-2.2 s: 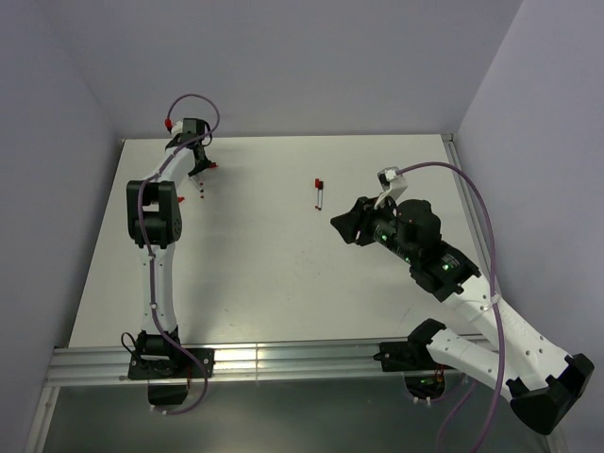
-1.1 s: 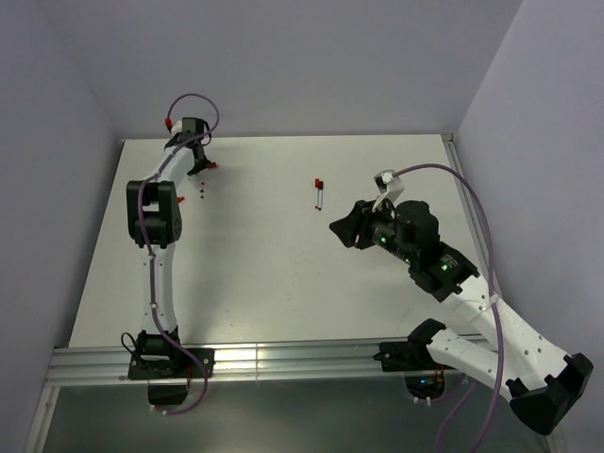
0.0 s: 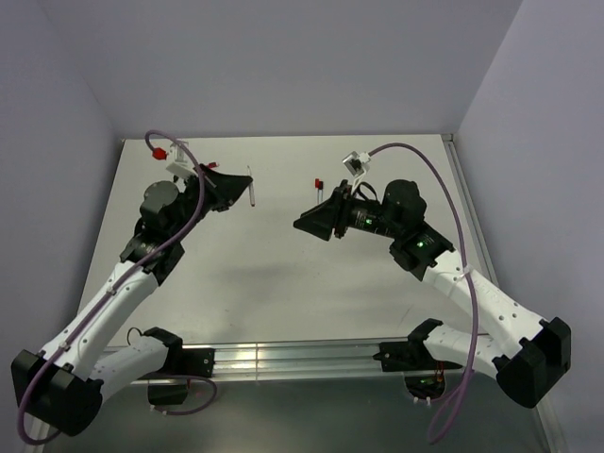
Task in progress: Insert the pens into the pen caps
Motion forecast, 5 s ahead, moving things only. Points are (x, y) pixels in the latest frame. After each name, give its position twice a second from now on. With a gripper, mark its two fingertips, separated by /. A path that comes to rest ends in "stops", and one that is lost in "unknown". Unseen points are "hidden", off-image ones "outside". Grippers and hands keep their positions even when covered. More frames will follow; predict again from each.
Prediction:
white pen with red end: (251, 186) (274, 205) (288, 206) (301, 207) (302, 206) (305, 207) (313, 207) (325, 206) (328, 207) (329, 210) (333, 210)
robot's left gripper: (249, 177)/(249, 177) (272, 194)/(273, 194) (292, 200)/(292, 200) (299, 196)/(299, 196) (301, 196)/(301, 196) (301, 197)/(302, 197) (264, 196)/(272, 193) (192, 167)/(198, 162) (176, 165)/(184, 159) (175, 199)/(180, 192) (182, 200)/(182, 184)
robot's right gripper: (294, 222)/(301, 216) (289, 220)/(295, 215) (288, 217)/(294, 213) (288, 216)/(292, 213) (288, 216)/(291, 214) (290, 216)/(291, 216) (303, 214)/(304, 214) (312, 212)/(313, 212) (318, 214)/(319, 214) stops

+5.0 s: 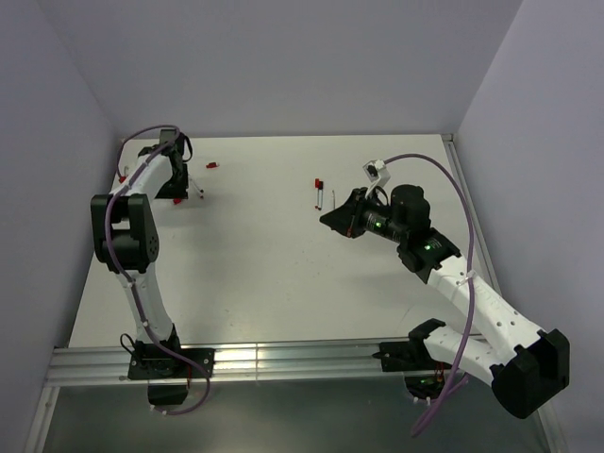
white pen with red end: (333, 210) (334, 210) (334, 210) (334, 210) (335, 209) (335, 209) (335, 210) (334, 211) (321, 214) (277, 227) (259, 230)
red pen cap: (178, 200) hidden hidden (178, 200) hidden hidden (179, 200) (186, 206) (221, 181) (242, 192) (246, 196)
robot's left gripper: (182, 197)/(181, 182) (182, 205)/(178, 190) (176, 203)/(171, 189) (176, 206)/(171, 193) (176, 204)/(172, 194) (177, 204)/(175, 197) (177, 202)/(176, 200) (183, 208)/(183, 206) (217, 178)/(218, 177) (241, 190)/(241, 189) (246, 194)/(246, 194)
robot's right gripper: (322, 217)/(323, 217) (322, 217)/(323, 217) (322, 219)/(323, 218) (323, 218)/(324, 217) (324, 217)/(325, 216) (324, 217)/(324, 217) (324, 219)/(325, 218) (323, 220)/(324, 219) (308, 223)/(309, 223) (267, 238)/(267, 237) (248, 242)/(248, 242)

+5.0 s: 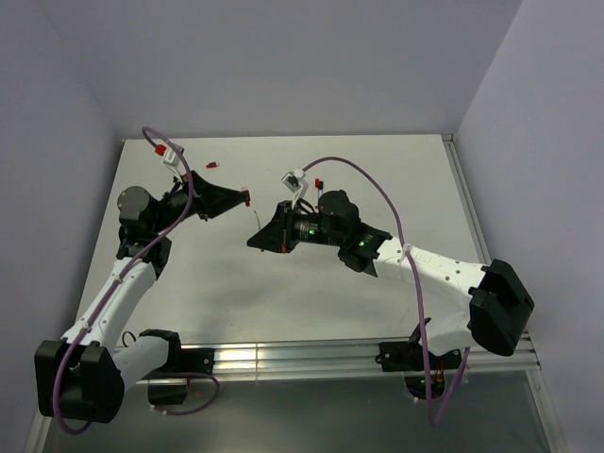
white pen with red end: (259, 230) (255, 231) (254, 228) (255, 227) (256, 231) (258, 232) (260, 233) (263, 236) (265, 239) (269, 232) (272, 221)
red pen cap: (246, 196) (247, 197) (249, 198) (251, 201) (251, 204) (252, 205) (254, 208) (257, 213) (259, 218) (263, 211) (268, 199)
robot's left gripper: (246, 194)/(246, 194) (247, 195)/(247, 195) (248, 196)/(249, 196) (251, 199)/(251, 199) (252, 202)/(252, 202) (252, 204)/(252, 204) (255, 206)/(255, 206) (257, 207)/(257, 207) (259, 217)/(260, 218) (267, 219)/(268, 220) (269, 213)/(270, 213)
robot's right gripper: (248, 242)/(248, 242) (244, 243)/(245, 243) (243, 241)/(244, 241) (244, 241)/(245, 241) (246, 241)/(247, 241) (247, 243)/(248, 242) (249, 241)/(250, 240) (250, 241)/(251, 240) (256, 249)/(257, 248) (263, 250)/(264, 249) (264, 244)/(265, 244)

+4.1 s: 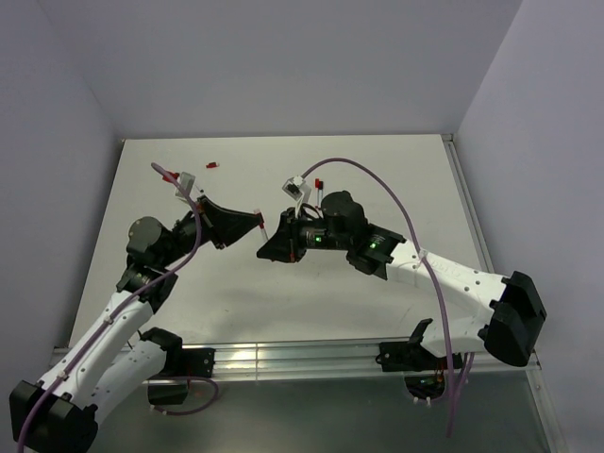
white pen with red end: (266, 240) (269, 229) (273, 218) (276, 206) (272, 203) (268, 201) (264, 202) (261, 202) (261, 211) (261, 221) (261, 220)
red pen cap: (260, 219) (265, 208) (270, 196) (275, 184) (271, 181) (268, 178) (263, 179) (260, 179) (257, 189) (255, 199) (254, 198)
robot's left gripper: (260, 219)/(261, 220) (270, 219)/(270, 219) (269, 210)/(270, 211) (267, 211)/(273, 219) (245, 188)/(258, 199) (248, 169)/(267, 177) (251, 169)/(269, 176) (254, 168)/(270, 175) (263, 173)/(268, 176) (264, 194)/(265, 195) (264, 193)/(265, 194)
robot's right gripper: (258, 250)/(259, 249) (264, 249)/(265, 248) (264, 242)/(265, 241) (263, 218)/(264, 217) (266, 208)/(267, 207) (254, 216)/(254, 215) (248, 217)/(249, 216) (247, 216)/(248, 215) (246, 218)/(247, 217) (249, 232)/(251, 231) (252, 230)/(253, 229)

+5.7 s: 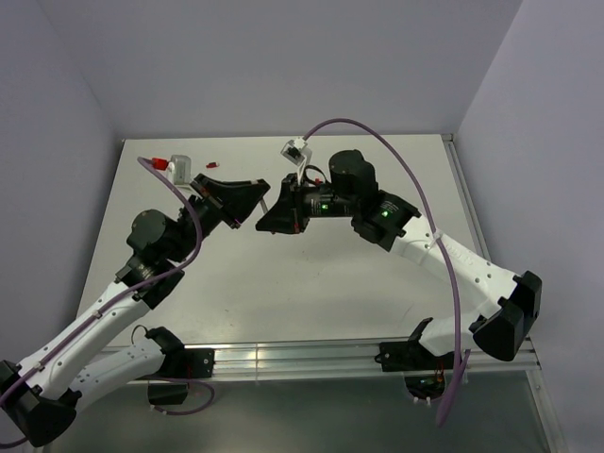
white pen with red end: (265, 210) (269, 205) (272, 200) (274, 216) (276, 279) (274, 282) (274, 282) hidden hidden hidden hidden
red pen cap: (257, 190) (261, 184) (265, 178) (264, 181) (260, 193) (250, 206) (234, 229) (228, 229) (225, 227) (243, 231) (261, 240)
robot's left gripper: (268, 186)/(269, 187) (268, 173)/(269, 173) (273, 173)/(274, 173) (273, 179)/(274, 179) (266, 185)/(268, 185) (252, 197)/(254, 196) (237, 224)/(239, 223) (230, 226)/(232, 225) (227, 224)/(228, 223) (242, 225)/(243, 224) (270, 244)/(271, 243)
robot's right gripper: (257, 221)/(258, 220) (258, 211)/(259, 210) (263, 211)/(264, 211) (265, 199)/(267, 198) (263, 190)/(267, 188) (284, 200)/(290, 199) (280, 266)/(285, 264) (275, 298)/(276, 297) (276, 296)/(276, 296) (278, 292)/(278, 292) (279, 292)/(279, 292)

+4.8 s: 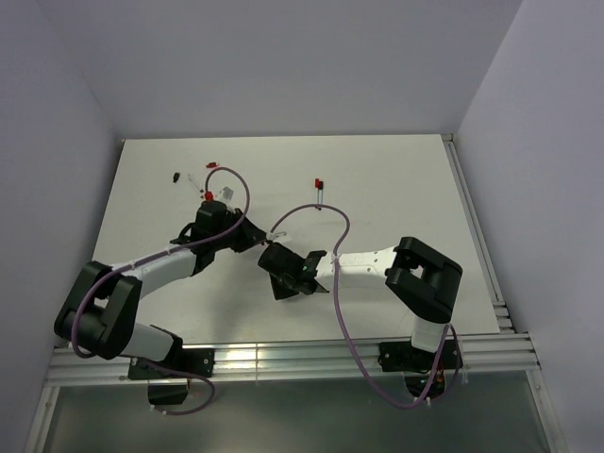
red pen cap: (261, 240) hidden (273, 264) (273, 271) (276, 277) (276, 278) (270, 272) (251, 258) (242, 251) stops
robot's left gripper: (265, 236)/(267, 235) (273, 251)/(274, 250) (279, 261)/(280, 261) (278, 266)/(280, 266) (281, 275)/(282, 275) (283, 277)/(284, 277) (272, 267)/(274, 266) (246, 248)/(248, 247) stops
robot's right gripper: (278, 292)/(278, 292) (281, 289)/(281, 289) (283, 286)/(283, 286) (291, 277)/(291, 277) (288, 265)/(288, 265) (288, 263)/(288, 263) (289, 257)/(294, 257) (277, 261)/(282, 260) (279, 268)/(284, 267) (276, 274)/(283, 273) (283, 276)/(283, 276)

